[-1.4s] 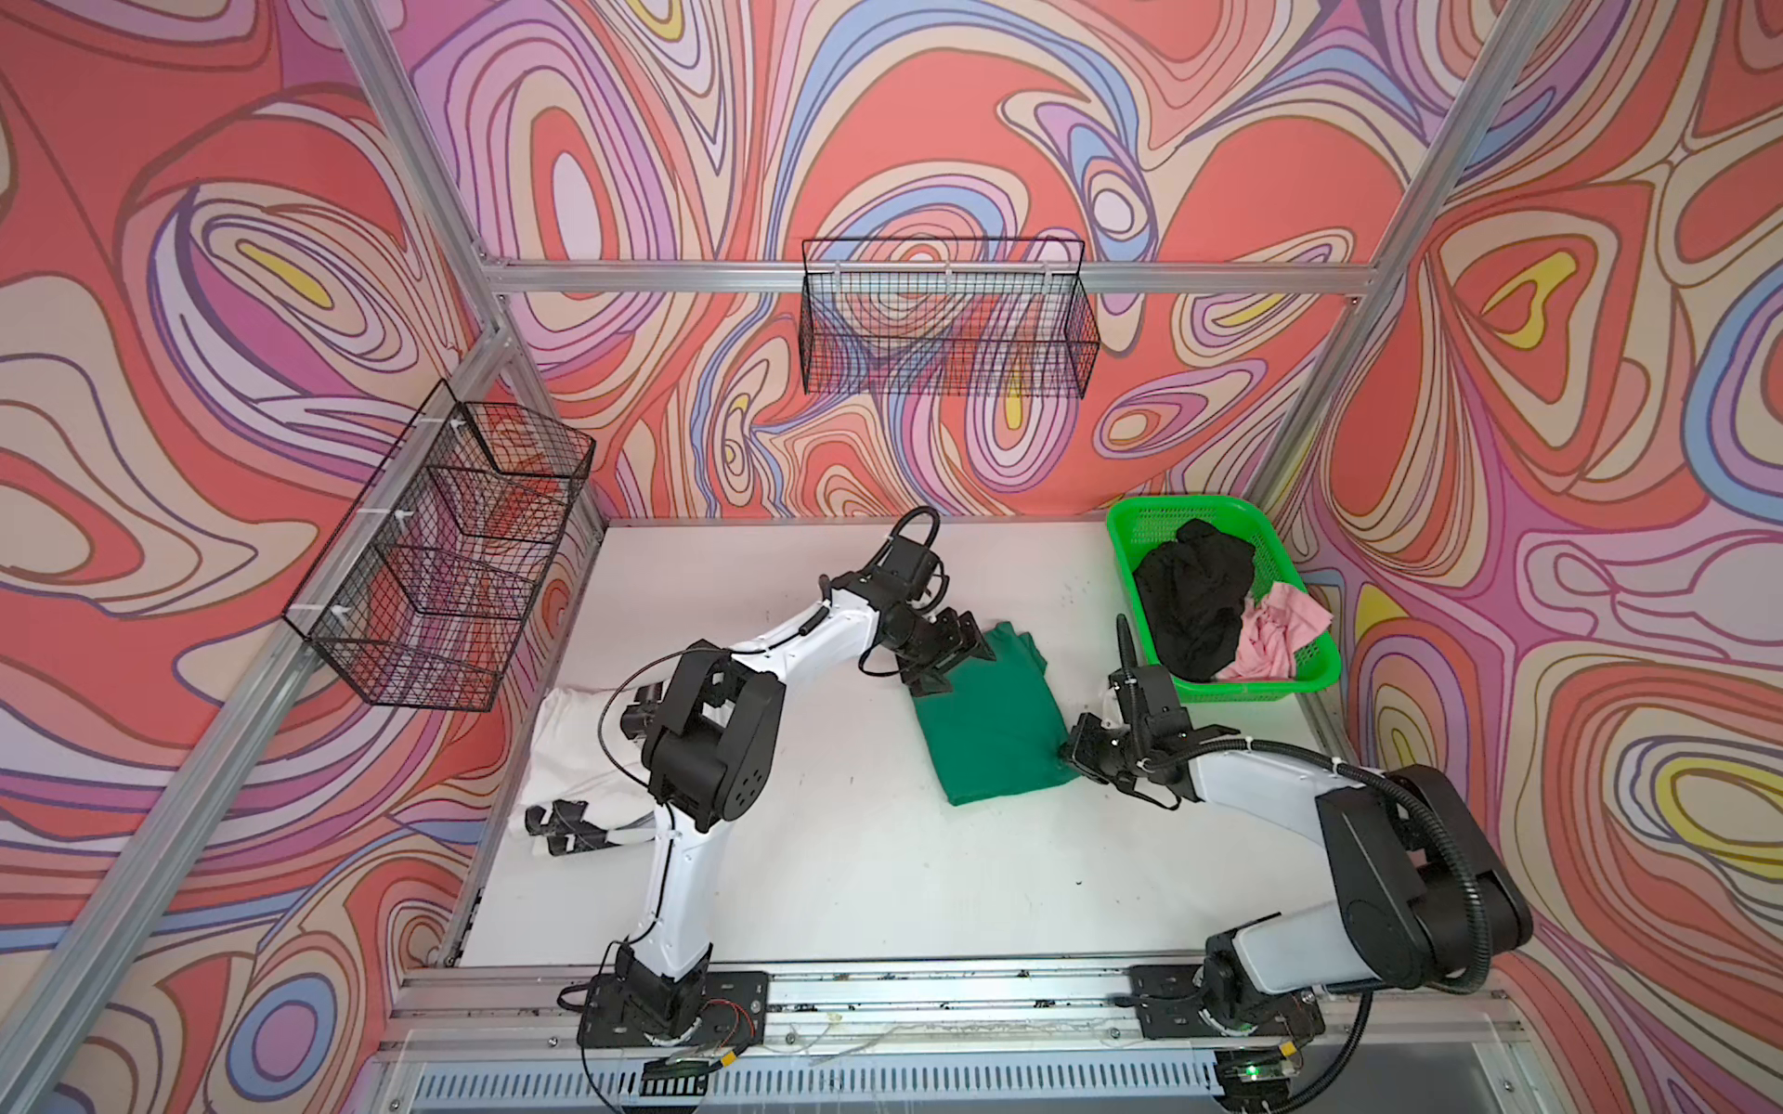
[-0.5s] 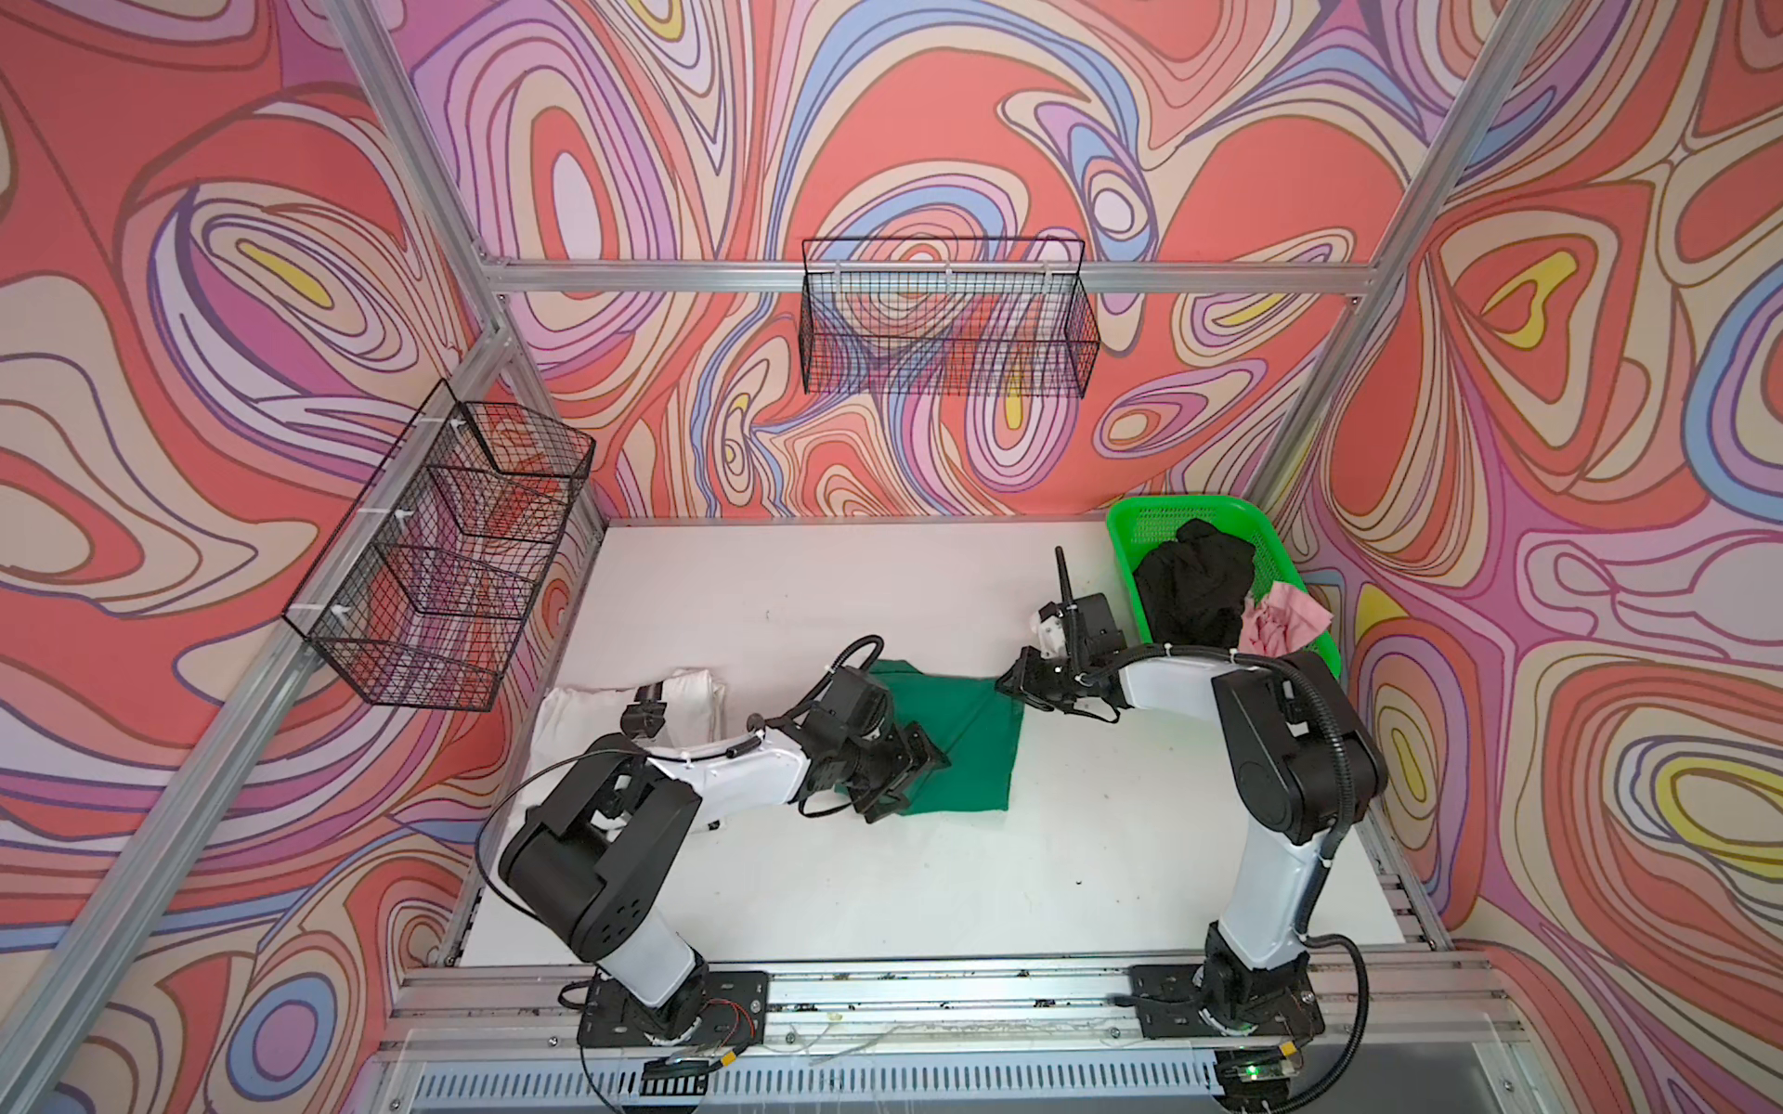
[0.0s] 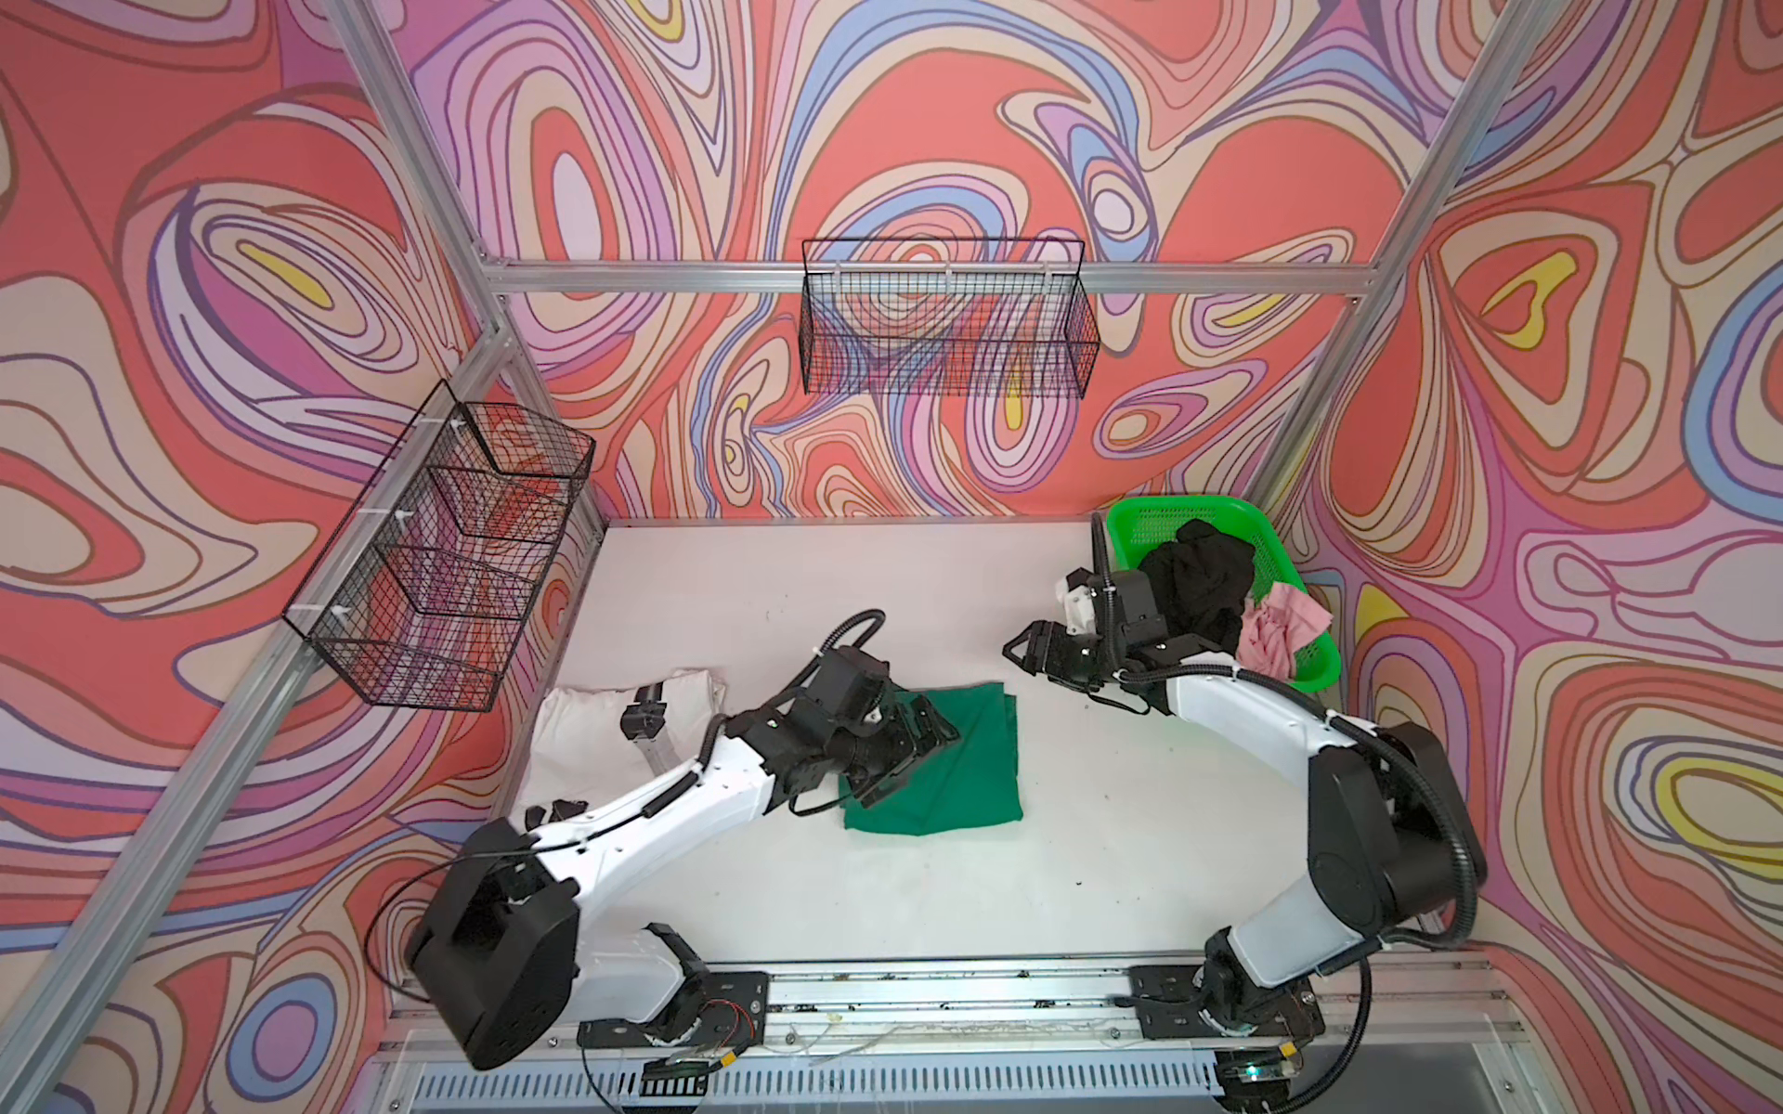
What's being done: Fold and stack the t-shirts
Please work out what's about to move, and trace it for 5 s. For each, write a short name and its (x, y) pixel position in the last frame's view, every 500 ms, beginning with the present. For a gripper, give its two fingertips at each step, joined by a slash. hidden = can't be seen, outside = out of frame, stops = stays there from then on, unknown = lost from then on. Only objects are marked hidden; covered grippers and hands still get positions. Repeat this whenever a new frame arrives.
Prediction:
green t-shirt: (936, 758) (936, 758) (936, 758) (936, 758) (935, 760) (930, 765) (914, 758) (836, 708) (742, 691) (677, 722) (652, 725)
robot's left gripper: (908, 777)/(957, 737) (818, 785)/(872, 745) (838, 800)/(883, 766) (864, 798)/(898, 775) (872, 801)/(896, 785) (879, 802)/(895, 792) (874, 794)/(877, 792) (815, 717)/(819, 715) (668, 694)/(673, 691) (595, 736)/(600, 733) (565, 720)/(571, 718)
robot's right gripper: (1004, 651)/(1034, 663) (991, 741)/(1040, 759) (986, 745)/(1019, 758) (974, 741)/(1002, 752) (974, 747)/(1004, 757) (937, 764)/(950, 773) (933, 776)/(935, 776) (860, 697)/(862, 698) (731, 706)/(733, 706) (664, 740)/(665, 741) (646, 740)/(647, 740)

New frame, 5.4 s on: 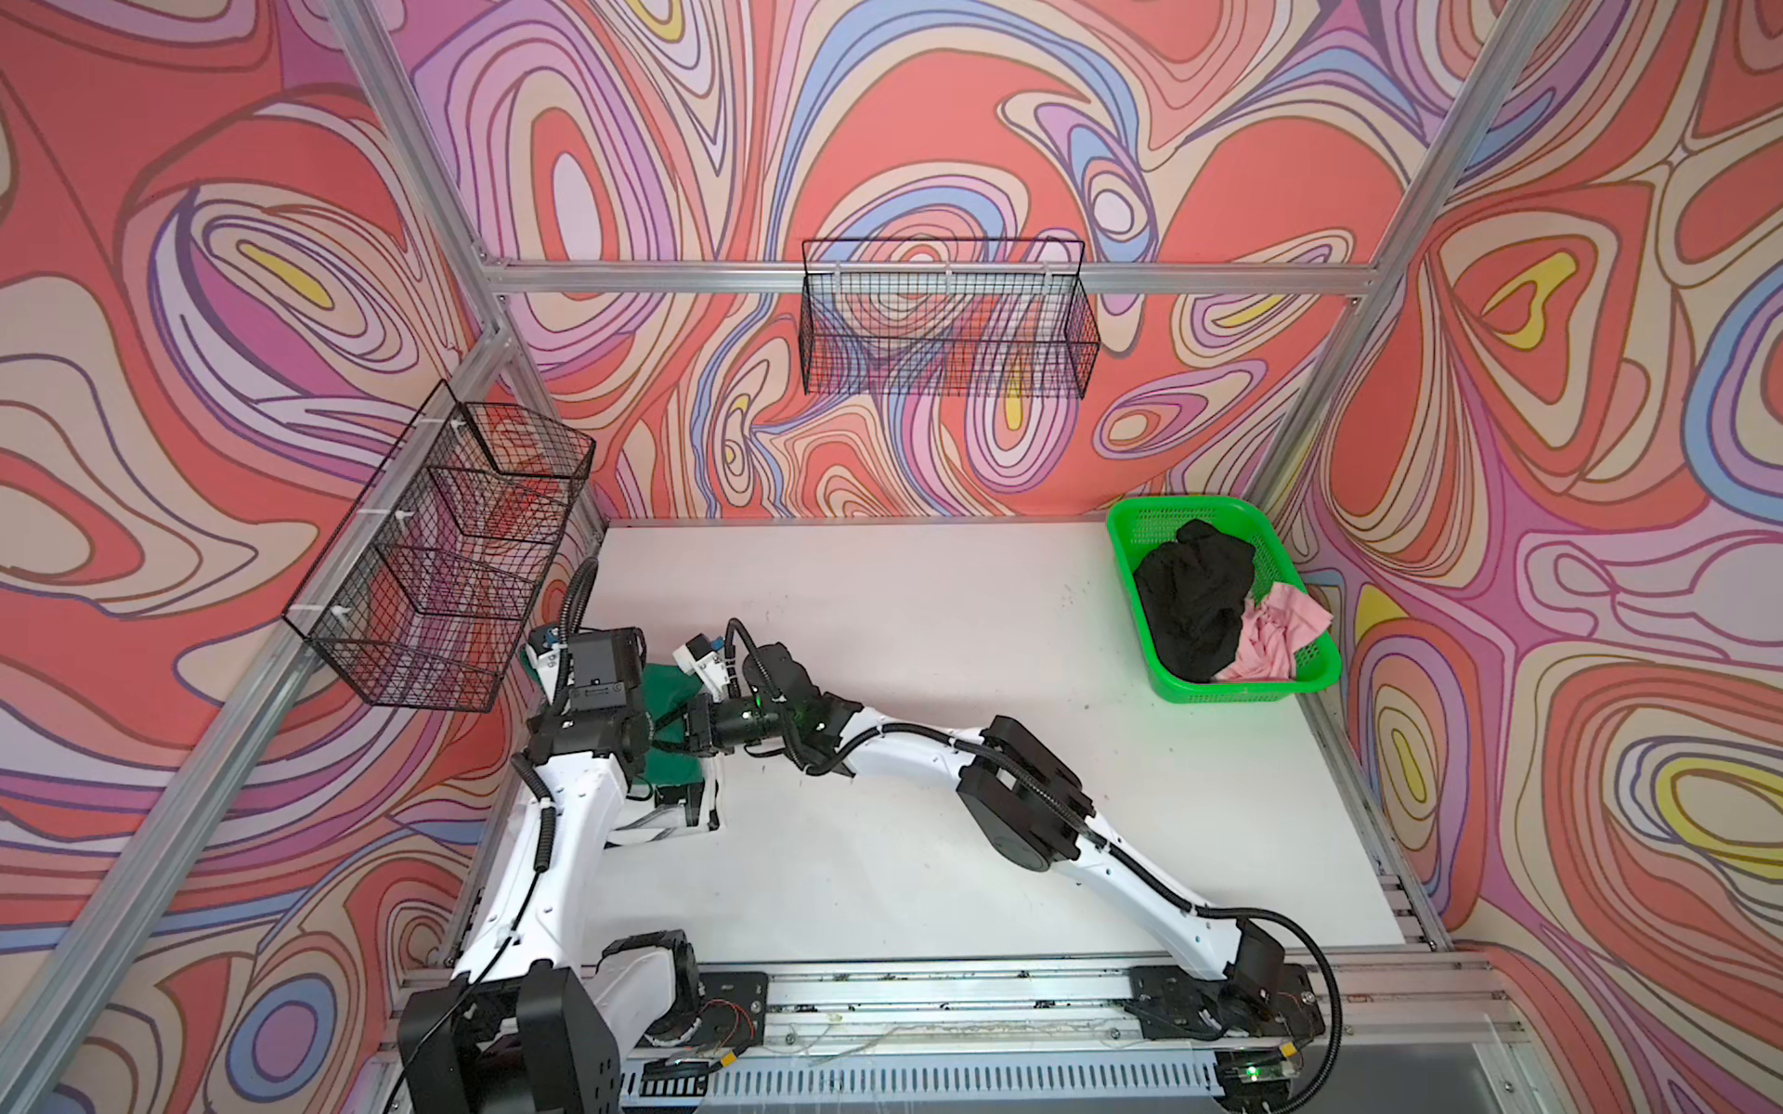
green t-shirt: (643, 727) (638, 749) (632, 752) stops
robot's left gripper: (555, 721)/(561, 719) (511, 742)/(589, 699) (501, 740)/(581, 683) (514, 735)/(596, 680) (629, 697)/(703, 666) (668, 676)/(739, 650) (639, 692)/(708, 672) (636, 683)/(703, 663) (667, 681)/(735, 673) stops
robot's right gripper: (639, 739)/(640, 739) (648, 761)/(649, 761) (651, 767)/(667, 771) (695, 734)/(727, 740) (914, 603)/(965, 603) (1095, 640)/(1170, 653) (1179, 631)/(1245, 663) (1175, 632)/(1239, 662) (1170, 628)/(1235, 656) (1164, 637)/(1228, 663) (1146, 627)/(1211, 643)

